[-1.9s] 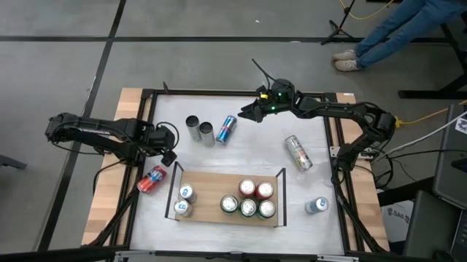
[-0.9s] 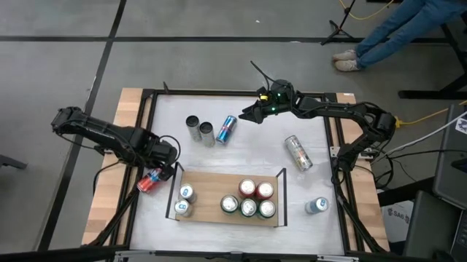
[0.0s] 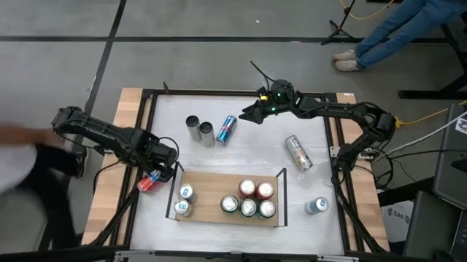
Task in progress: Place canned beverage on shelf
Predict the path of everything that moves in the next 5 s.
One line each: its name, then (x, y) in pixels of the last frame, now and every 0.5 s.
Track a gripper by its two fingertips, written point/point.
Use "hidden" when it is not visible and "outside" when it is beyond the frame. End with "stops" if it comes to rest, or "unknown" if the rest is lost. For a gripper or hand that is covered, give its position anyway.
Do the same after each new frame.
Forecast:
robot's left gripper: (149, 172)/(165, 181) (152, 171)/(168, 179) (151, 161)/(165, 172) (151, 161)/(164, 173) (151, 163)/(164, 174) (151, 161)/(167, 170) (145, 165)/(164, 168) (147, 170)/(167, 169) (146, 173)/(166, 171) (145, 175)/(165, 173) (145, 178)/(164, 177)

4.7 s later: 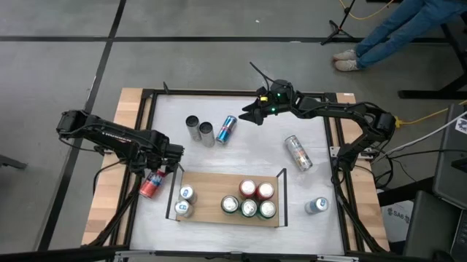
red soda can: (153, 183) (153, 183) (152, 183) (151, 183) (151, 184) (152, 185) (153, 185) (156, 182) (164, 172) (172, 160) (180, 148)
robot's left gripper: (144, 176)/(164, 175) (145, 178)/(164, 177) (146, 176)/(165, 175) (143, 178)/(162, 179) (143, 178)/(162, 179) (144, 181)/(162, 181) (147, 181)/(162, 181) (152, 178)/(167, 177) (160, 169)/(174, 165) (167, 158)/(180, 153) (176, 145)/(188, 141)

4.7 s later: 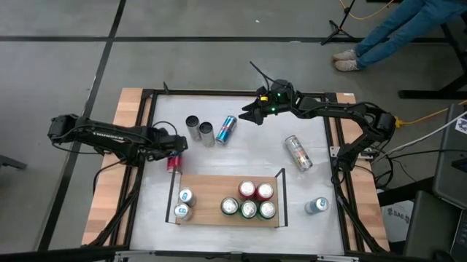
red soda can: (174, 156) (183, 143) (186, 138) (188, 140) (192, 138) (197, 136) (202, 132) (207, 129) (224, 125) (233, 117) (232, 112)
robot's left gripper: (170, 154)/(182, 150) (179, 139)/(190, 137) (182, 131)/(194, 131) (184, 131)/(195, 132) (189, 130)/(199, 133) (193, 127)/(203, 131) (198, 123)/(207, 128) (202, 119)/(209, 124) (220, 113)/(231, 120) (229, 106)/(240, 112) (227, 101)/(238, 107)
robot's right gripper: (239, 116)/(242, 109) (239, 116)/(242, 109) (239, 116)/(242, 109) (239, 115)/(242, 109) (239, 116)/(242, 109) (239, 116)/(242, 109) (243, 110)/(245, 103) (251, 98)/(253, 91) (253, 95)/(255, 88) (251, 103)/(251, 92) (240, 117)/(242, 101)

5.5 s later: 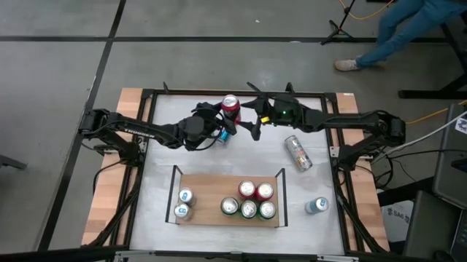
robot's right gripper: (236, 122)/(240, 106) (233, 118)/(239, 102) (231, 118)/(237, 103) (229, 120)/(235, 105) (229, 120)/(235, 105) (230, 119)/(234, 107) (229, 121)/(234, 108) (229, 122)/(233, 109) (229, 123)/(233, 110) stops

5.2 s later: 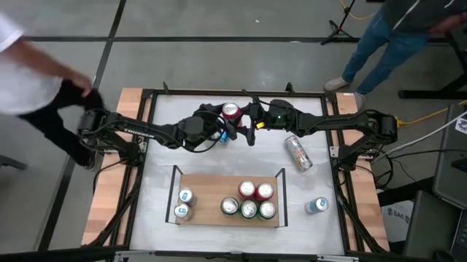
red soda can: (232, 116) (232, 123) (233, 130) (234, 136) (235, 140) (235, 141) (235, 142) (236, 143) (232, 146) (228, 156) (226, 167)
robot's left gripper: (230, 103)/(243, 112) (236, 108)/(247, 121) (236, 114)/(243, 130) (238, 123)/(243, 140) (238, 127)/(242, 145) (238, 130)/(242, 148) (238, 131)/(242, 145) (238, 131)/(242, 145) (236, 131)/(240, 146) (232, 143)/(234, 158) (231, 154)/(233, 169)
robot's right gripper: (229, 126)/(232, 112) (230, 132)/(230, 118) (231, 139)/(230, 125) (234, 146)/(230, 132) (236, 149)/(231, 135) (236, 150)/(231, 137) (237, 151)/(231, 137) (237, 151)/(231, 137) (241, 151)/(235, 133) (253, 140)/(252, 122) (254, 140)/(254, 121)

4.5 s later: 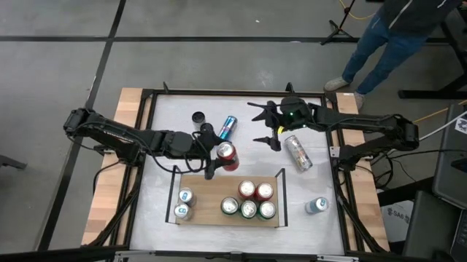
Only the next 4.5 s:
red soda can: (228, 156) (226, 167) (227, 177) (229, 183) (229, 186) (228, 187) stops
robot's left gripper: (232, 143)/(234, 158) (231, 154)/(233, 169) (233, 163)/(234, 178) (234, 172)/(236, 187) (234, 175)/(235, 189) (233, 176)/(235, 191) (234, 178)/(235, 193) stops

